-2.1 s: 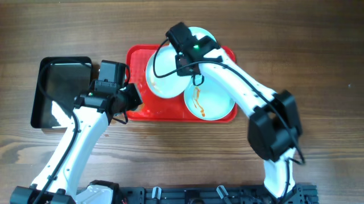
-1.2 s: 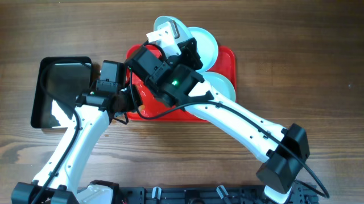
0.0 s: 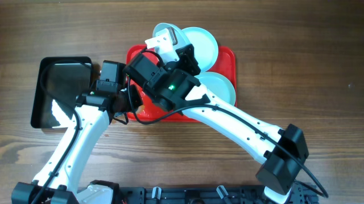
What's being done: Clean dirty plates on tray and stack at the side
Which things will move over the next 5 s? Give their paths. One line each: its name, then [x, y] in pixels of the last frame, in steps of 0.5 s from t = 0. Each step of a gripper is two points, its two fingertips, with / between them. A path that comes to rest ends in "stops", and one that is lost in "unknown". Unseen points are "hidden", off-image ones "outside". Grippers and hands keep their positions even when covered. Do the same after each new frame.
light blue plate: [172, 45] [168, 57] [225, 43] [267, 49] [281, 63] [280, 68] stops
light blue plate: [193, 50] [193, 50] [193, 50] [193, 50] [193, 50] [193, 50] [193, 50] [194, 50] [188, 52] [166, 67] [155, 90]
orange and green sponge: [137, 101] [137, 101] [137, 102] [138, 102] [138, 102] [138, 101] [138, 100] [139, 99] [139, 99] [138, 94] [137, 87]
robot's left gripper: [135, 100]/[135, 100] [135, 100]/[135, 100] [135, 103]/[135, 103] [135, 101]/[136, 101] [135, 101]/[136, 101] [136, 98]/[136, 98] [136, 99]/[136, 98] [137, 98]/[137, 98] [137, 98]/[137, 98] [137, 96]/[137, 96] [135, 89]/[135, 89]
robot's right gripper: [191, 46]/[191, 46] [185, 57]/[186, 57] [240, 43]/[240, 43] [307, 64]/[307, 64] [306, 73]/[307, 74] [276, 51]/[281, 55] [208, 61]/[225, 64] [212, 50]/[225, 51] [213, 53]/[213, 53] [184, 61]/[184, 61] [173, 92]/[173, 92]

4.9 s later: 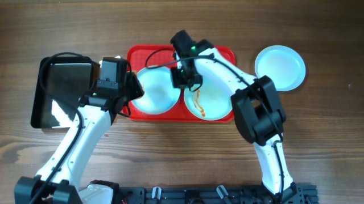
light blue plate: [155, 90] [153, 92] [150, 93] stops
orange and green sponge: [136, 86] [141, 89] [145, 93] [149, 94] [148, 94] [148, 94] [149, 94] [156, 97] hidden hidden [153, 95]
robot's left gripper: [135, 87]/[135, 86] [137, 95]/[137, 95] [142, 95]/[144, 94] [142, 97]/[155, 94] [141, 94]/[151, 92] [141, 93]/[148, 91] [144, 92]/[144, 92] [156, 98]/[156, 98] [129, 93]/[129, 93] [143, 86]/[143, 86] [152, 94]/[152, 94]
robot's right gripper: [178, 87]/[178, 87] [171, 92]/[172, 92] stops

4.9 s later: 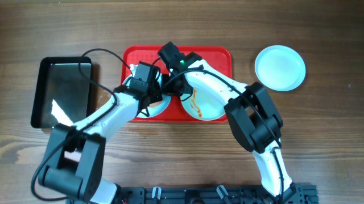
light blue plate: [147, 93] [147, 93] [147, 93] [147, 93] [147, 92] [148, 89] [161, 74] [183, 48] [184, 40] [183, 39] [185, 42]
orange and green sponge: [155, 95] [150, 95] hidden hidden [144, 91] [131, 97] [135, 102] [138, 101] stops
robot's left gripper: [152, 94]/[152, 94] [124, 99]/[124, 99] [116, 91]/[116, 91] [146, 91]/[146, 91] [130, 90]/[130, 90] [123, 92]/[123, 92] [131, 101]/[131, 101] [134, 99]/[134, 99] stops
robot's right gripper: [170, 93]/[170, 93] [170, 93]/[170, 93] [170, 93]/[170, 93] [170, 93]/[170, 93] [171, 92]/[171, 92] [170, 92]/[171, 92] [183, 67]/[183, 67] [211, 40]/[211, 40] [197, 33]/[197, 33] [198, 32]/[198, 32] [198, 41]/[198, 40]

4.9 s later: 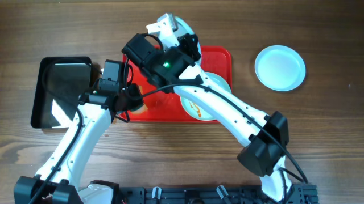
light blue plate: [183, 41] [193, 45] [265, 53] [284, 63] [278, 67] stops
light blue plate: [206, 96] [206, 96] [206, 96] [206, 96] [206, 96] [206, 96] [206, 96] [205, 96] [198, 96] [189, 94] [175, 91]
orange and green sponge: [139, 101] [139, 100] [140, 99] [141, 98] [142, 98] [145, 99] [146, 99] [146, 99] [146, 99] [146, 95] [149, 89]
robot's left gripper: [135, 98]/[135, 98] [135, 98]/[135, 98] [136, 96]/[136, 96] [137, 95]/[137, 95] [138, 95]/[138, 95] [143, 97]/[143, 97] [143, 97]/[144, 97] [143, 97]/[144, 97] [143, 97]/[144, 97] [143, 97]/[144, 97] [145, 85]/[145, 85]
robot's right gripper: [195, 37]/[195, 37] [212, 44]/[212, 44] [304, 58]/[304, 58] [305, 74]/[306, 75] [277, 67]/[281, 72] [215, 84]/[234, 83] [225, 98]/[236, 97] [225, 100]/[232, 100] [219, 97]/[222, 97] [219, 97]/[220, 97] [198, 92]/[199, 93]

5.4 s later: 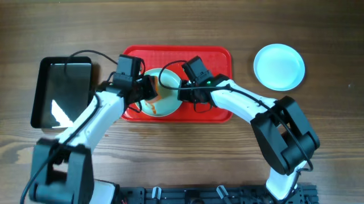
orange and green sponge: [152, 90] [166, 95] [150, 94] [155, 88] [159, 88] [146, 90] [140, 90] [163, 84] hidden hidden hidden
robot's left gripper: [150, 89]/[150, 89] [164, 95]/[164, 95] [139, 96]/[139, 96] [148, 80]/[148, 80] [162, 88]/[162, 88] [136, 93]/[136, 93] [133, 84]/[133, 84] [167, 88]/[167, 88] [143, 90]/[143, 90] [126, 88]/[126, 88] [131, 86]/[131, 86]
robot's right gripper: [183, 95]/[183, 95] [184, 94]/[184, 94] [183, 94]/[184, 94] [182, 95]/[182, 95] [183, 95]/[183, 95] [182, 95]/[183, 95] [183, 95]/[183, 95] [183, 95]/[183, 95] [183, 95]/[183, 95] [182, 95]/[182, 95] [192, 91]/[193, 91]

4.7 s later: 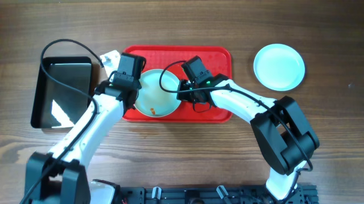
light blue plate: [157, 93] [165, 94] [170, 94] [174, 93] [183, 85] [192, 76] [182, 80] [170, 83] [162, 83] [161, 83] [159, 85]
orange and green sponge: hidden [149, 93] [149, 94] [148, 95] [148, 95] [148, 95] [149, 94] [154, 93] [162, 91] hidden [122, 75]
robot's left gripper: [120, 81]/[120, 81] [145, 91]/[145, 91] [146, 95]/[146, 95] [146, 94]/[146, 94] [146, 93]/[146, 93] [146, 93]/[146, 93] [146, 93]/[146, 93] [158, 87]/[159, 87] [161, 90]/[161, 90] [148, 93]/[148, 93] [122, 83]/[122, 83]
robot's right gripper: [183, 95]/[183, 95] [210, 60]/[210, 60] [181, 91]/[193, 90] [193, 92]/[193, 92] [230, 64]/[230, 64] [219, 58]/[219, 58] [205, 78]/[206, 78] [188, 89]/[188, 89] [184, 91]/[184, 91] [184, 91]/[184, 91] [181, 93]/[181, 93]

